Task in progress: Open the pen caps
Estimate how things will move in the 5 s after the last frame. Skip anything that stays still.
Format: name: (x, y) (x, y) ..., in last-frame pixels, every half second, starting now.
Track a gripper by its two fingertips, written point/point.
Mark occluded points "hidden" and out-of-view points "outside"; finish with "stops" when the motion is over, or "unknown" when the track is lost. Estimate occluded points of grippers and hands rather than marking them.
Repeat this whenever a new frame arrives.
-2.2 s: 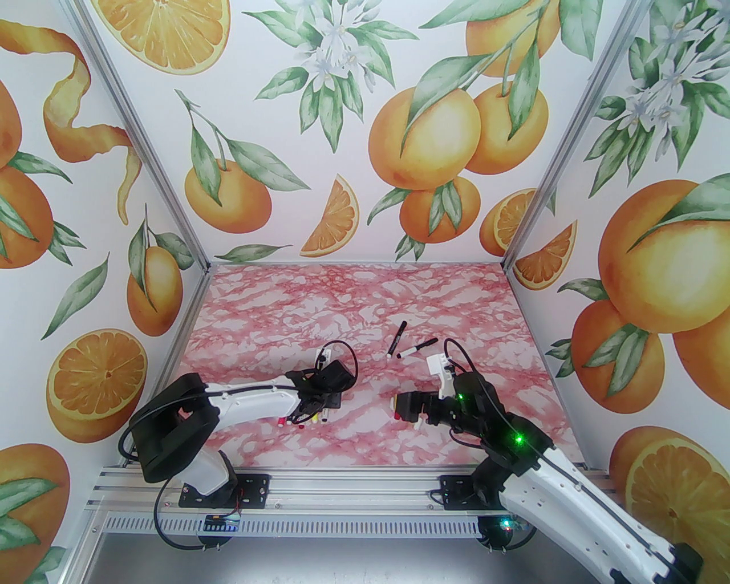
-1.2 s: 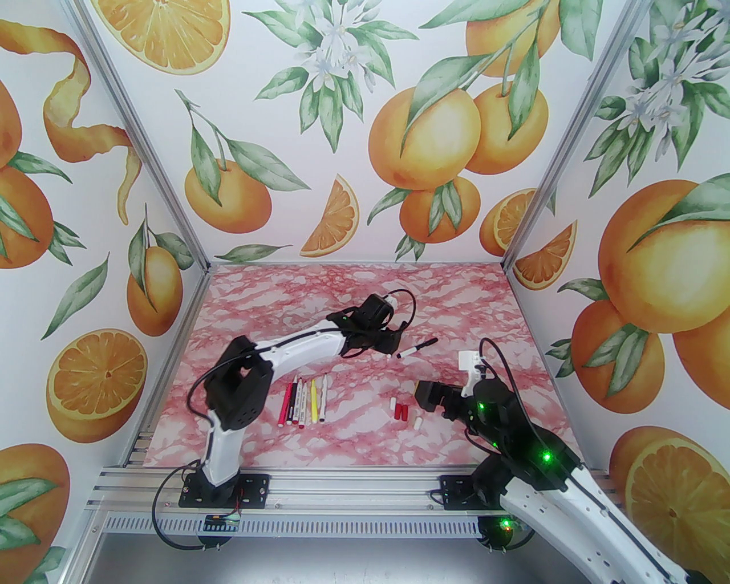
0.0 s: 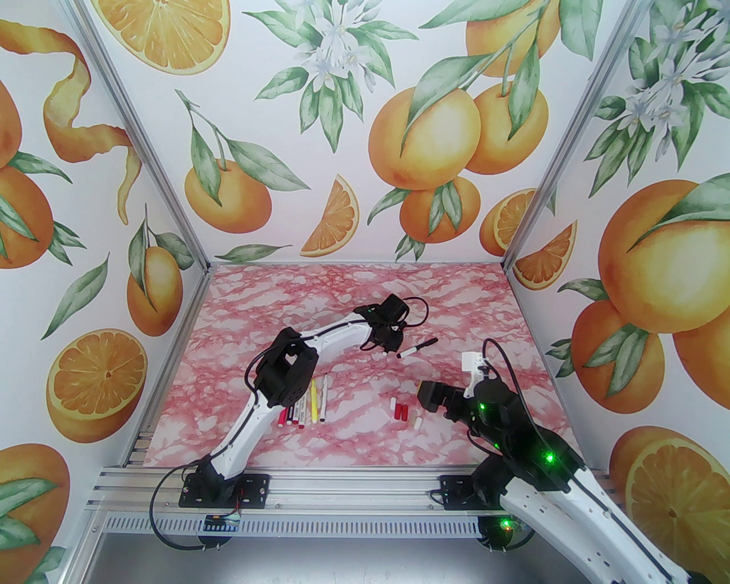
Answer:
black marker: (394, 340) (389, 339) (385, 354) (380, 369) (380, 381) (384, 389) (388, 391) (389, 392) (390, 392) (393, 392) (398, 392)
black marker cap: (403, 326) hidden hidden hidden (392, 367) (398, 374) (399, 375) (401, 375) (402, 375) (403, 375) hidden
left gripper: (388, 346)/(395, 348) (383, 344)/(390, 348) (378, 358)/(384, 362) (374, 372)/(379, 377) (373, 383)/(378, 388) (379, 389)/(383, 393) (384, 389)/(389, 393) (386, 389)/(391, 394) (388, 390)/(392, 394) (390, 391)/(395, 395) (394, 392)/(399, 397)
right gripper: (422, 383)/(417, 399) (422, 384)/(417, 400) (412, 372)/(407, 387) (403, 360)/(397, 374) (397, 351)/(392, 366) (398, 349)/(392, 364) (403, 350)/(397, 366) (404, 356)/(399, 369) (404, 362)/(401, 371) (408, 364)/(406, 371) (415, 358)/(413, 364)

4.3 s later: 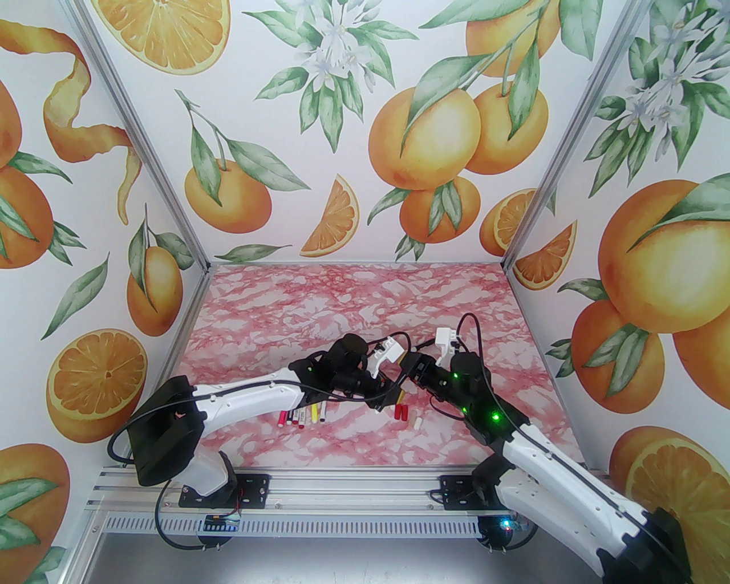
black marker: (391, 392) (396, 392) (401, 391) (388, 392) (363, 394) (353, 396) stops
black marker cap: (403, 375) hidden hidden hidden hidden hidden hidden (428, 429) stops
left gripper: (389, 390)/(394, 395) (392, 392)/(397, 396) (396, 393)/(401, 397) (384, 392)/(390, 397) (362, 389)/(368, 394) (354, 390)/(359, 394) stops
right gripper: (405, 366)/(403, 373) (412, 360)/(410, 367) (419, 355)/(417, 361) (424, 365)/(423, 371) (428, 387)/(429, 394) (429, 411)/(433, 414) (425, 421)/(431, 422) (424, 425)/(431, 425) stops

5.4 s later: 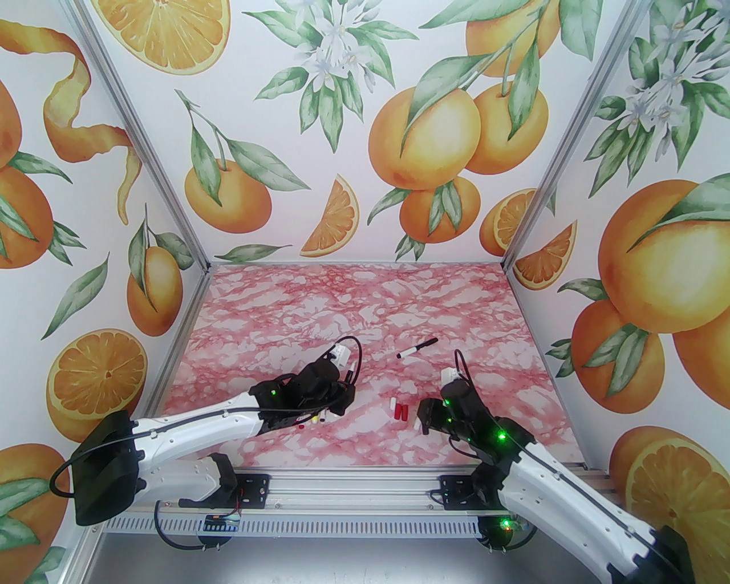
black marker: (344, 392) (335, 400) stops
left gripper: (342, 395)/(349, 397) (332, 407)/(339, 408) (332, 407)/(339, 408) (330, 407)/(336, 408) (326, 407)/(339, 408) (341, 391)/(351, 395) (372, 364)/(379, 371) (390, 355)/(396, 363) (406, 348)/(410, 356) (405, 350)/(409, 356) (399, 351)/(404, 357)
right gripper: (419, 408)/(420, 422) (399, 395)/(398, 412) (399, 398)/(398, 415) (399, 398)/(398, 415) (399, 398)/(398, 415) (405, 397)/(403, 414) (425, 390)/(421, 406) (430, 392)/(425, 408) stops

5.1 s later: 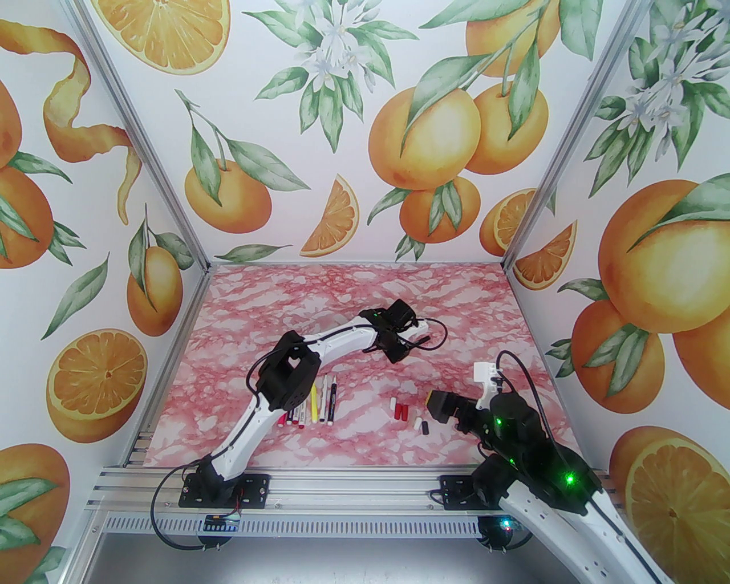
white marker with black ends: (407, 349) (379, 360) hidden hidden hidden hidden (362, 397) (364, 384) (376, 397) (383, 405) (387, 411)
black marker cap: (423, 341) (391, 356) (379, 388) (377, 391) (377, 389) (376, 387) (376, 379) (378, 363) (389, 373) (396, 382) (398, 390)
left gripper: (398, 351)/(403, 357) (367, 373)/(372, 378) (358, 405)/(364, 410) (357, 407)/(363, 411) (358, 405)/(364, 409) (359, 403)/(365, 407) (359, 397)/(365, 402) (359, 387)/(365, 390) (373, 396)/(379, 399) (382, 400)/(388, 404) (387, 405)/(392, 408)
right gripper: (431, 391)/(425, 407) (429, 391)/(423, 407) (425, 388)/(420, 404) (424, 388)/(419, 404) (424, 388)/(419, 404) (424, 389)/(419, 405) (422, 388)/(416, 404) (417, 387)/(411, 403) (398, 371)/(392, 384) (396, 368)/(391, 383) (398, 375)/(395, 387)

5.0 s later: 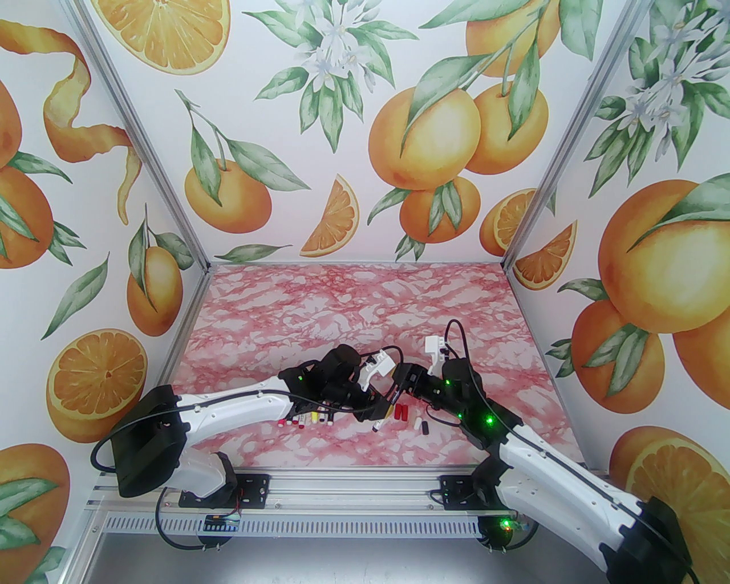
white marker with black ends: (387, 411) (387, 410) (386, 409) (386, 408) (385, 407) (386, 407) (392, 407) (403, 403) (407, 398) (387, 402) (362, 405)
black marker cap: (398, 390) (399, 389) (399, 388) (398, 388) (398, 388) (401, 389) (407, 391) (417, 390) hidden hidden hidden
left gripper: (387, 405)/(392, 408) (387, 404)/(392, 407) (386, 403)/(392, 407) (386, 403)/(391, 406) (386, 401)/(391, 404) (388, 400)/(394, 404) (395, 400)/(400, 405) (403, 398)/(407, 403) (404, 398)/(408, 403) (385, 401)/(390, 406) (362, 403)/(367, 407)
right gripper: (398, 375)/(395, 387) (399, 381)/(398, 389) (399, 381)/(398, 389) (398, 381)/(397, 389) (398, 381)/(397, 389) (402, 381)/(401, 389) (408, 383)/(407, 391) (419, 380)/(417, 388) (428, 370)/(427, 378) (431, 374)/(431, 382) (433, 391)/(435, 397)

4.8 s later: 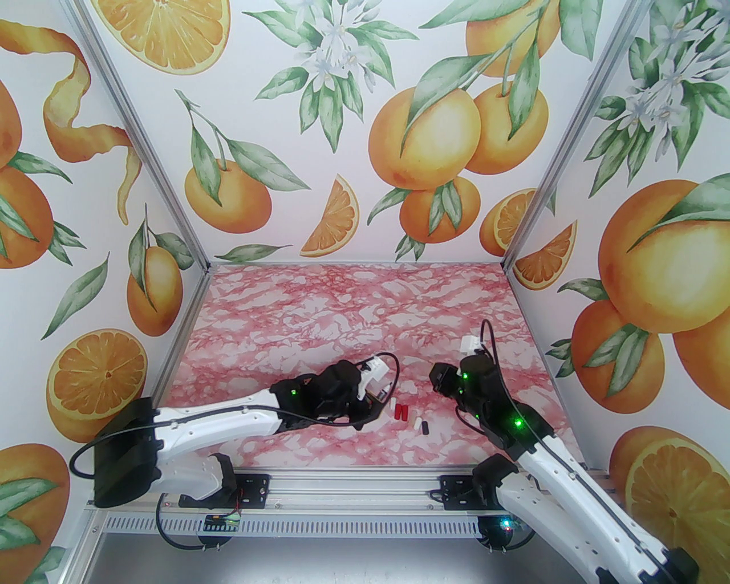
white marker with black ends: (374, 405) (344, 406) stops
left gripper: (373, 403)/(379, 407) (344, 403)/(350, 406) (342, 403)/(348, 407) (342, 404)/(347, 407) (342, 404)/(348, 407) (343, 404)/(349, 407) (343, 404)/(349, 406) (342, 404)/(349, 405) (342, 406)/(349, 407) (342, 407)/(351, 408) (340, 395)/(350, 396)
right gripper: (433, 376)/(433, 384) (431, 414)/(437, 416) (430, 419)/(436, 420) (429, 422)/(436, 422) (428, 421)/(436, 421) (425, 410)/(435, 413) (420, 398)/(423, 409) (417, 388)/(414, 405) (419, 389)/(415, 406) (419, 389)/(415, 406) (415, 384)/(412, 401)

